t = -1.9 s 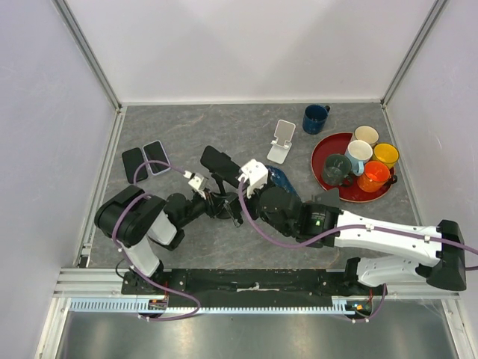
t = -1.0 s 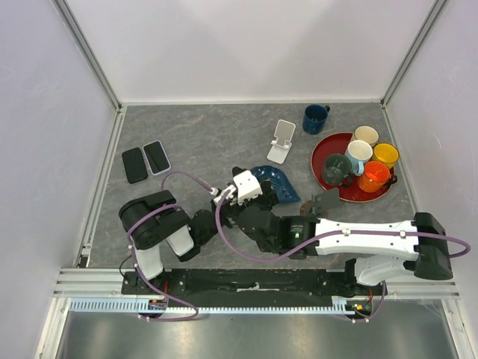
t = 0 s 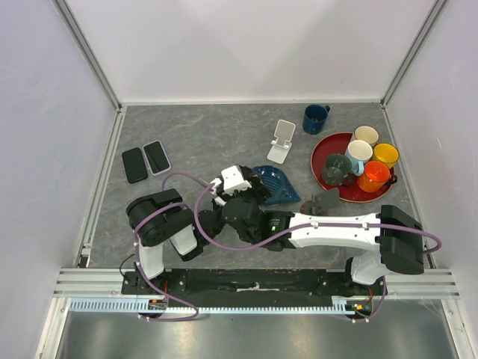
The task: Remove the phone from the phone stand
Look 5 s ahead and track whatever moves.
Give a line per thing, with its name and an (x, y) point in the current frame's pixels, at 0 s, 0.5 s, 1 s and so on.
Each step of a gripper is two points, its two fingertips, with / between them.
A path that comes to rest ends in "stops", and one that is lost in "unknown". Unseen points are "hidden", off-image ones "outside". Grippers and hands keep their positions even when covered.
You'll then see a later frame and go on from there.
black round-base phone stand: hidden hidden (241, 202) (245, 200) (243, 201) (239, 204) (238, 205) (237, 207) (235, 209) (233, 210) hidden
robot's left gripper: (239, 199)/(242, 200) (239, 198)/(242, 200) (241, 199)/(244, 200) (244, 200)/(247, 201) (243, 201)/(246, 202) (227, 197)/(242, 207) (234, 189)/(250, 200) (237, 187)/(249, 195) (238, 186)/(248, 194) (233, 191)/(243, 199) (231, 195)/(242, 201)
robot's right gripper: (239, 181)/(259, 173) (242, 179)/(249, 176) (254, 178)/(257, 177) (259, 179)/(262, 177) (256, 179)/(259, 178) (252, 183)/(256, 181) (251, 184)/(254, 183) (250, 185)/(253, 184) (249, 185)/(252, 184) (246, 189)/(249, 188) (244, 188)/(247, 187)

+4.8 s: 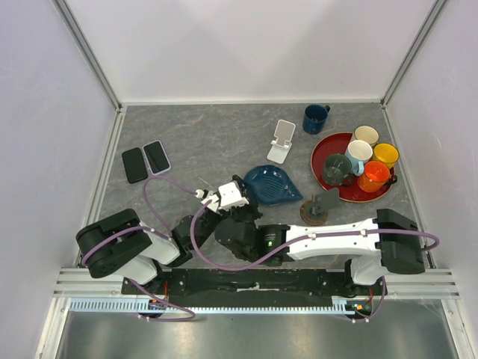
black phone: (245, 191) (248, 189) (249, 189) (247, 189) (247, 183) (247, 179) (244, 172) (252, 158) (285, 162) (289, 171) (289, 175)
robot's left gripper: (231, 193)/(242, 200) (231, 195)/(242, 201) (232, 196)/(243, 202) (233, 196)/(244, 203) (230, 192)/(242, 199) (230, 194)/(242, 200) (234, 194)/(245, 201) (235, 194)/(246, 201) (234, 194)/(246, 201) (229, 195)/(241, 201) (221, 194)/(238, 203)
robot's right gripper: (243, 189)/(246, 188) (245, 188)/(248, 187) (247, 189)/(251, 188) (246, 189)/(250, 188) (242, 182)/(246, 181) (248, 179)/(251, 179) (245, 174)/(248, 174) (250, 156)/(254, 156) (290, 160)/(294, 159) (291, 171)/(295, 170) (292, 173)/(295, 173)

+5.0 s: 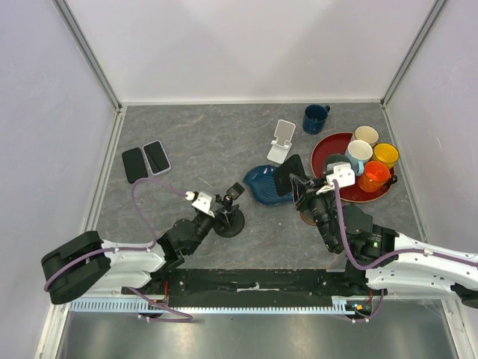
black phone: (289, 175) (288, 177) (265, 176) (242, 155) (227, 149) (226, 147) (228, 147) (215, 143) (193, 139) (180, 142) (175, 139)
robot's left gripper: (220, 194)/(238, 204) (210, 197)/(229, 206) (198, 178)/(221, 190) (210, 160)/(233, 180) (217, 156)/(239, 173) (218, 147)/(236, 157) (224, 151)/(225, 151) (211, 149)/(212, 150) (191, 139)/(192, 139) (178, 145)/(179, 144) (175, 136)/(176, 136)
robot's right gripper: (292, 173)/(295, 173) (290, 176)/(294, 175) (268, 172)/(272, 171) (244, 149)/(248, 148) (231, 145)/(235, 145) (232, 144)/(235, 144) (229, 142)/(236, 143) (242, 131)/(262, 138) (287, 143)/(313, 148) (297, 157)/(326, 158) (297, 156)/(326, 156)

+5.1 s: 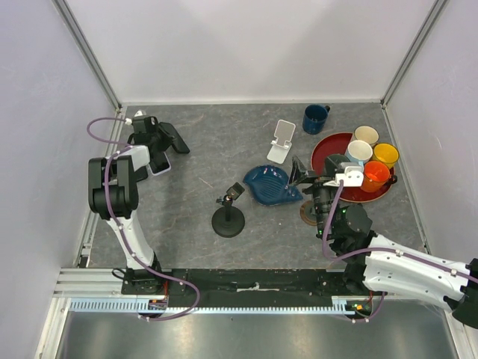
robot's left gripper: (174, 139)/(175, 138) (174, 143)/(175, 142) (170, 155)/(179, 145) (168, 149)/(179, 140) (170, 152)/(183, 145) (169, 146)/(187, 139) (176, 134)/(197, 130) (176, 132)/(201, 130) (135, 165)/(162, 163) (61, 192)/(91, 188) (35, 203)/(66, 194)
robot's right gripper: (295, 156)/(325, 156) (294, 155)/(324, 155) (301, 154)/(330, 155) (303, 155)/(332, 156) (301, 155)/(330, 156) (300, 156)/(329, 156) (298, 159)/(327, 158) (298, 156)/(328, 155) (276, 152)/(306, 149) (330, 138)/(359, 147) (405, 155)/(436, 172)

